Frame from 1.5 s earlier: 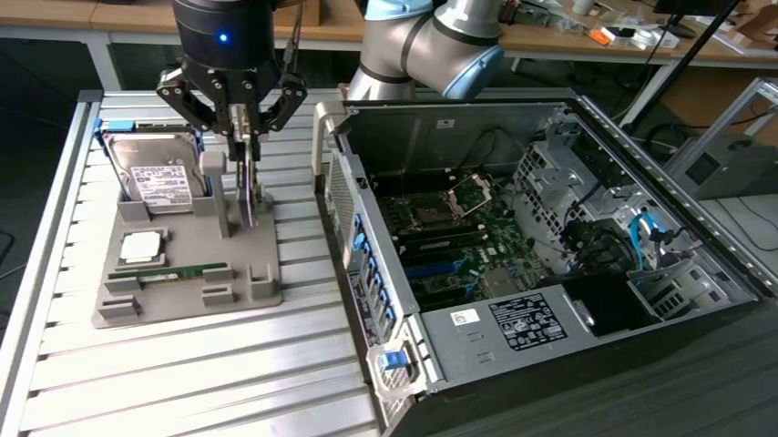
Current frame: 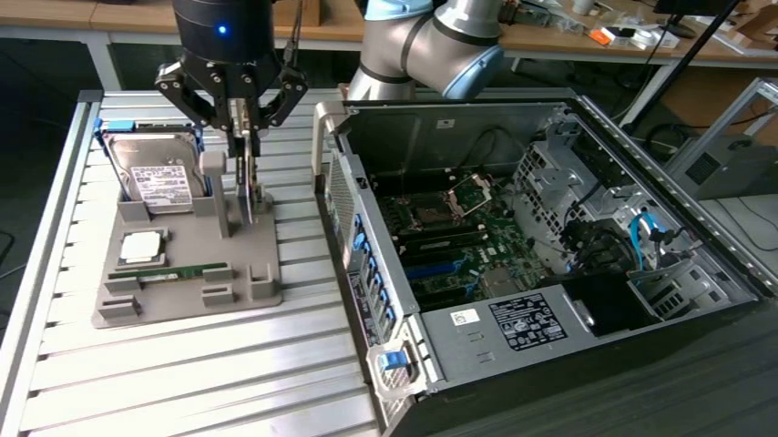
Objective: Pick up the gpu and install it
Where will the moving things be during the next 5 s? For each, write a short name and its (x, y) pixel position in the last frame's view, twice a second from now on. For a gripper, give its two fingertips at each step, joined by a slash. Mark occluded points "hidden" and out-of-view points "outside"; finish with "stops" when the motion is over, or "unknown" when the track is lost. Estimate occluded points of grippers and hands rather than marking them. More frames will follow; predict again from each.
graphics card: (244, 164) (244, 162) (244, 162) (244, 160) (244, 158) (244, 156) (243, 155) (243, 153) stops

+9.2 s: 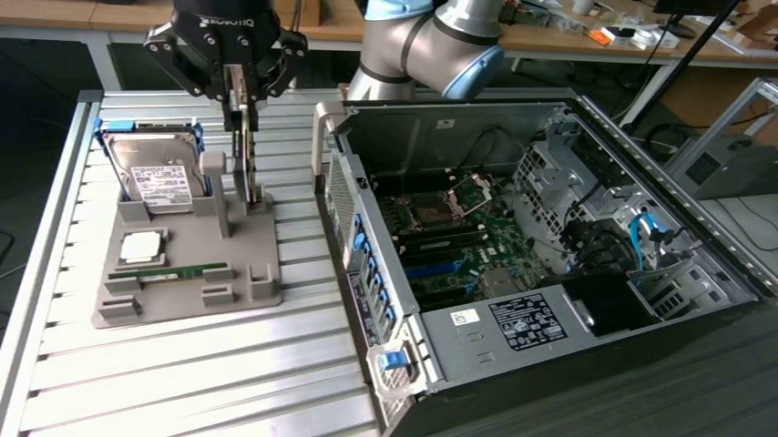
graphics card: (242, 136) (242, 134) (241, 133) (241, 131) (241, 129) (241, 127) (241, 124) stops
gripper: (251, 123)/(233, 123) (250, 121)/(233, 121) (250, 120)/(233, 120) (250, 119)/(232, 119) (250, 118)/(232, 118) (250, 115)/(232, 115) (250, 112)/(232, 112) stops

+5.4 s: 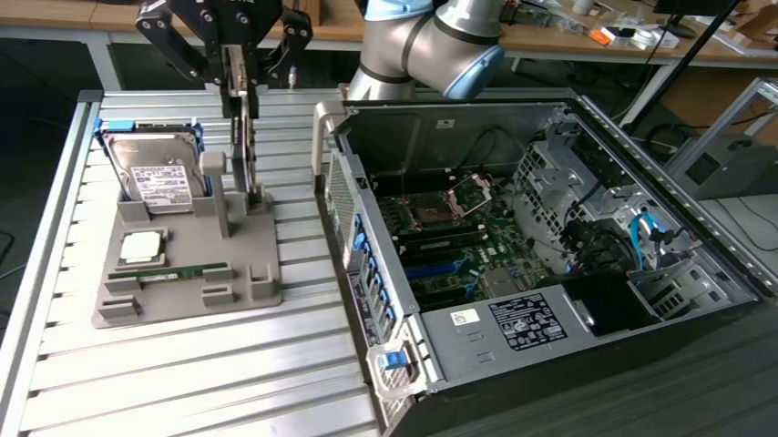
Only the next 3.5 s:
graphics card: (241, 121) (248, 122) (255, 123) (262, 124) (268, 125) (274, 125) (280, 125) (284, 125)
gripper: (250, 110)/(232, 109) (257, 113)/(238, 113) (264, 114)/(246, 114) (271, 114)/(253, 114) (276, 114)/(258, 114) (282, 114)/(264, 114) (287, 114)/(269, 114) (292, 114)/(274, 114)

